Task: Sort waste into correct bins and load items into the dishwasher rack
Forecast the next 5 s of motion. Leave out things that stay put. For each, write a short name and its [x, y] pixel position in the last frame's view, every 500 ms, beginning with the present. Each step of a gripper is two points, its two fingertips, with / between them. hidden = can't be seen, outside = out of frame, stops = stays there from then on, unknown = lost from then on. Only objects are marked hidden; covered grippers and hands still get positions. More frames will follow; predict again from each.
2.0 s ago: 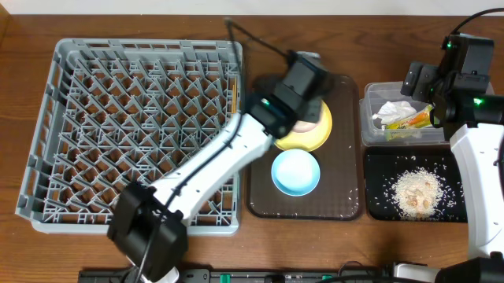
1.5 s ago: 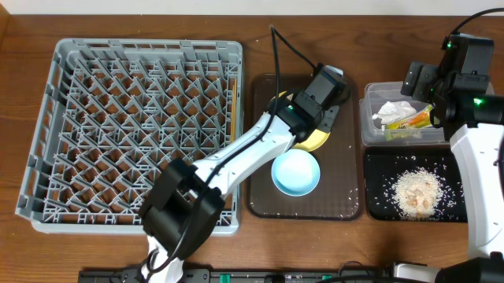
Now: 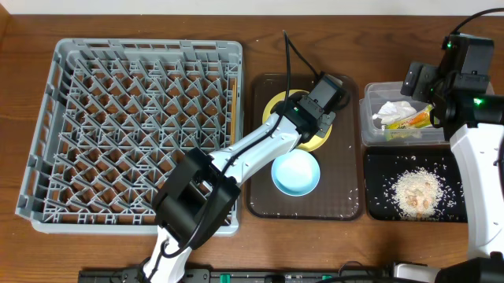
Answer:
white cup: hidden hidden [261, 66] [236, 56] [235, 65] [236, 75] [231, 79] [227, 83] [226, 98] stops
robot's left gripper: [313, 111]/[316, 112] [312, 112]/[313, 113] [260, 54]/[261, 54] [218, 37]/[219, 36] [229, 51]/[229, 50] [229, 59]/[229, 58] [227, 60]/[227, 59] [214, 66]/[215, 63] [205, 75]/[213, 64] [170, 73]/[180, 65] [216, 95]/[218, 94]

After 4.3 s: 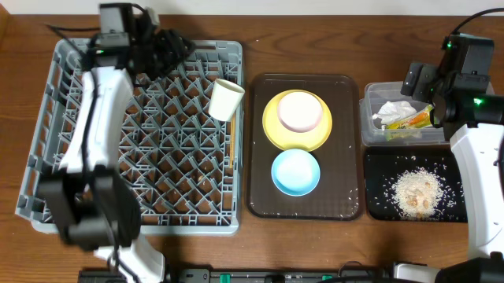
white cup: [226, 100] [226, 100] [226, 100] [226, 100] [226, 100] [226, 100] [212, 101] [200, 102] stops
robot's left gripper: [180, 57]/[192, 45] [193, 98]/[198, 95] [231, 98]/[236, 97] [235, 103]/[240, 102] [234, 99]/[239, 99] [242, 106]/[247, 106] [230, 97]/[238, 97] [201, 85]/[212, 83] [173, 72]/[190, 66] [180, 89]/[193, 82] [193, 94]/[195, 92]

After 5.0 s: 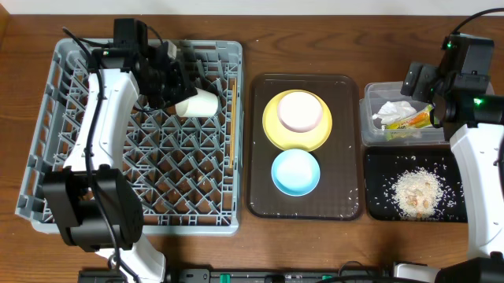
white cup: [197, 103] [201, 60] [247, 71] [234, 72] [221, 85] [219, 88] [219, 87] hidden [220, 86] stops
robot's left gripper: [193, 94]/[195, 92] [195, 48]/[195, 48] [238, 60]/[238, 59] [220, 61]/[220, 60] [217, 70]/[218, 65] [209, 78]/[215, 65] [178, 52]/[192, 35] [201, 78]/[216, 70] [286, 109]/[302, 111] [306, 123]/[320, 127] [306, 123]/[320, 127]

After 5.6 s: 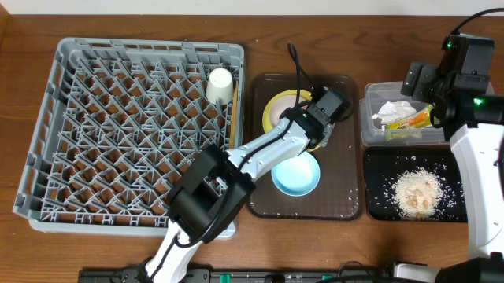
pale pink bowl: [291, 115] [266, 81] [196, 87] [209, 97] [215, 109] [216, 107] [203, 99] [174, 107] [158, 114] [194, 115] [217, 113]
robot's left gripper: [311, 123]/[312, 124] [289, 87]/[290, 87] [203, 73]/[204, 72] [210, 80]/[210, 79] [215, 95]/[216, 95] [215, 91]/[215, 90] [205, 71]/[205, 71] [191, 63]/[191, 63] [159, 101]/[160, 100] [210, 101]/[211, 100] [221, 100]/[221, 100]

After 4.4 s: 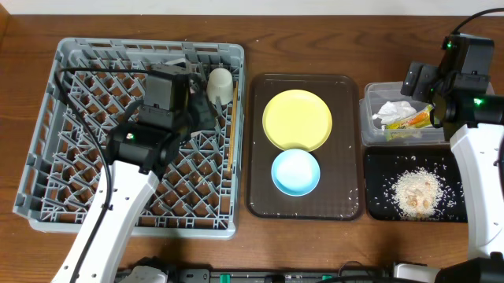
pale pink bowl: [189, 116] [213, 112] [233, 120] [235, 123] [238, 127] [235, 121] [233, 116] [231, 113] [222, 115] [217, 117] [213, 119]
robot's left gripper: [203, 103]/[204, 103] [221, 100]/[221, 99] [233, 105]/[233, 105] [234, 108]/[234, 107] [239, 112]/[239, 112] [236, 109]/[237, 108] [235, 98]/[236, 97] [229, 94]/[229, 94] [223, 93]/[223, 93] [210, 102]/[218, 84] [188, 86]/[200, 63]

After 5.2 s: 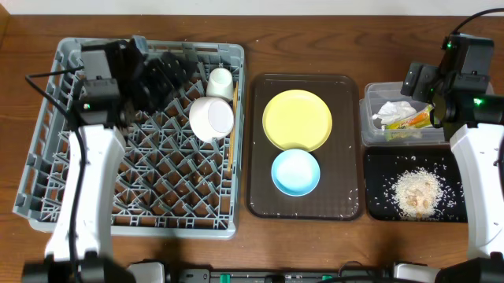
light blue bowl: [295, 172] [295, 172] [295, 172] [295, 172] [291, 170] [267, 156] [233, 143] [218, 164] [205, 155] [214, 162] [206, 182]
robot's left gripper: [179, 84]/[195, 64] [267, 137]/[276, 138] [303, 167]/[312, 169] [315, 177]/[323, 181] [313, 182]/[314, 183] [286, 145]/[287, 145] [234, 134]/[235, 134] [217, 148]/[217, 148] [199, 139]/[199, 138] [210, 147]/[209, 146] [198, 150]/[198, 143]

